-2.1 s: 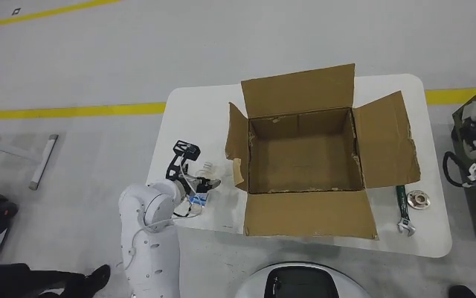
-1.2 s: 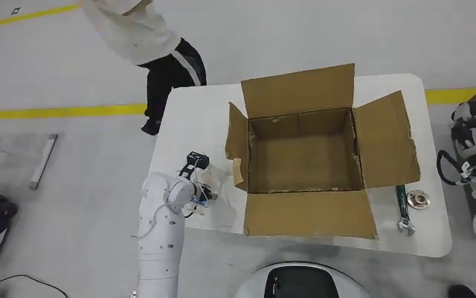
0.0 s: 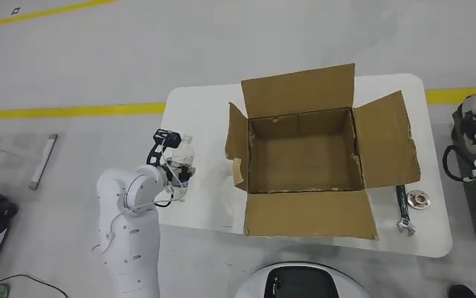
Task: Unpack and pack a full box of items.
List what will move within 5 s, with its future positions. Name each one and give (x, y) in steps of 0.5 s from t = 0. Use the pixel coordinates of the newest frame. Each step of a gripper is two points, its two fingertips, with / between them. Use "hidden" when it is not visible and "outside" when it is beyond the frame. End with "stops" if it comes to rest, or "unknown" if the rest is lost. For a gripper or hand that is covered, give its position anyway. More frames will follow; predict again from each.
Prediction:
clear water bottle with blue label: (181, 168) (189, 151) (186, 146) (208, 119) (250, 129) (289, 137) (314, 140) (314, 144) (306, 147) (302, 152) (292, 157)
robot's left gripper: (173, 166)/(196, 172) (179, 149)/(206, 158) (178, 144)/(205, 152) (199, 117)/(229, 128) (260, 127)/(291, 140) (271, 136)/(302, 149) (299, 144)/(332, 152) (299, 149)/(330, 147) (297, 154)/(326, 150) (292, 162)/(319, 154) (279, 167)/(304, 158)

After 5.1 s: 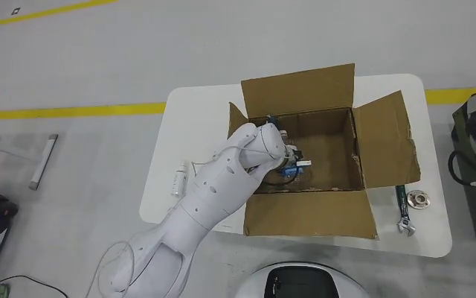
clear water bottle with blue label: (290, 158) (294, 160) (308, 163) stops
robot's left gripper: (278, 168)/(303, 160) (273, 170)/(310, 158) (281, 156)/(333, 152) (263, 125)/(323, 127) (199, 120)/(251, 109) (165, 153)/(210, 144) (166, 170)/(210, 168) (171, 169)/(213, 170) (165, 171)/(203, 173) (163, 177)/(198, 179) (165, 178)/(200, 181)

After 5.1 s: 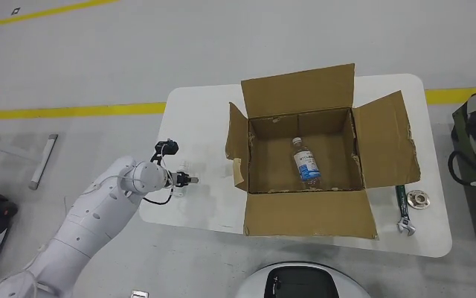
small white spray bottle: (179, 180) (179, 180) (178, 171) (174, 154) (165, 124) (188, 136) (192, 136) (234, 128) (275, 132) (286, 135) (298, 140)
robot's left gripper: (163, 178)/(198, 181) (163, 179)/(193, 182) (172, 180)/(186, 181) (171, 154)/(180, 155) (161, 124)/(172, 126) (186, 137)/(196, 142) (189, 137)/(199, 143) (233, 128)/(243, 135) (273, 136)/(283, 140) (279, 137)/(291, 139) (289, 143)/(300, 145)

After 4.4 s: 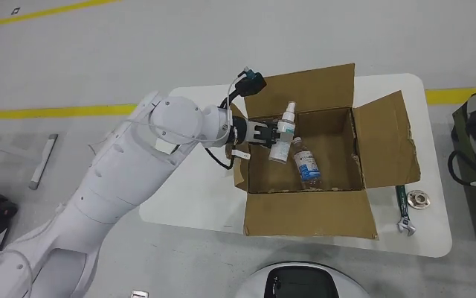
small white spray bottle: (284, 134) (295, 139) (306, 145) (291, 153) (282, 160) (279, 164) stops
robot's left gripper: (279, 137)/(291, 139) (284, 141)/(295, 142) (301, 149)/(314, 147) (283, 156)/(296, 155) (273, 159)/(285, 159) (262, 156)/(303, 155) (282, 125)/(332, 129) (240, 98)/(292, 104) (191, 104)/(241, 100) (188, 104)/(237, 99) (188, 104)/(237, 99)
robot's right gripper: (470, 93)/(474, 93) (470, 93)/(474, 93) (470, 93)/(474, 93) (470, 93)/(474, 93) (470, 93)/(474, 93) (452, 95)/outside (439, 124)/outside (431, 167)/outside (422, 176)/outside (394, 202)/(452, 197) (381, 199)/(434, 202)

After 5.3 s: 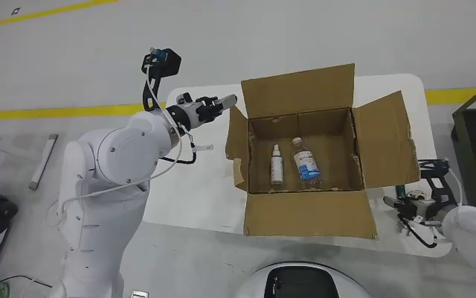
robot's right gripper: (381, 200)/(437, 199) (379, 205)/(425, 204) (386, 204)/(416, 204) (387, 204)/(415, 204) (382, 206)/(409, 207) (384, 206)/(410, 206) (386, 206)/(410, 206) (388, 206)/(410, 206) (390, 206)/(407, 206) (391, 205)/(404, 205) (397, 204)/(398, 204)

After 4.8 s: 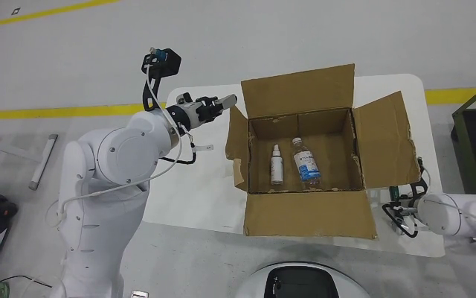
clear water bottle with blue label: (306, 164) (306, 164) (306, 164) (306, 164) (306, 164) (306, 164) (306, 164) (296, 165) (277, 168) stops
small white spray bottle: (277, 165) (277, 165) (277, 165) (277, 165) (277, 165) (277, 165) (277, 165) (277, 165) (264, 168) stops
green-handled adjustable wrench: (396, 209) (404, 200) (461, 162) (469, 150) (418, 155) (367, 159) (316, 163) (309, 163) (300, 162) stops
robot's right gripper: (392, 205)/(403, 205) (403, 195)/(405, 195) (459, 159)/(460, 159) (473, 134)/(473, 135) (364, 134)/(365, 134) (324, 139)/(325, 139) (319, 150)/(320, 149) (309, 158)/(311, 158) (289, 161)/(302, 156) (293, 141)/(332, 129) (430, 119)/outside

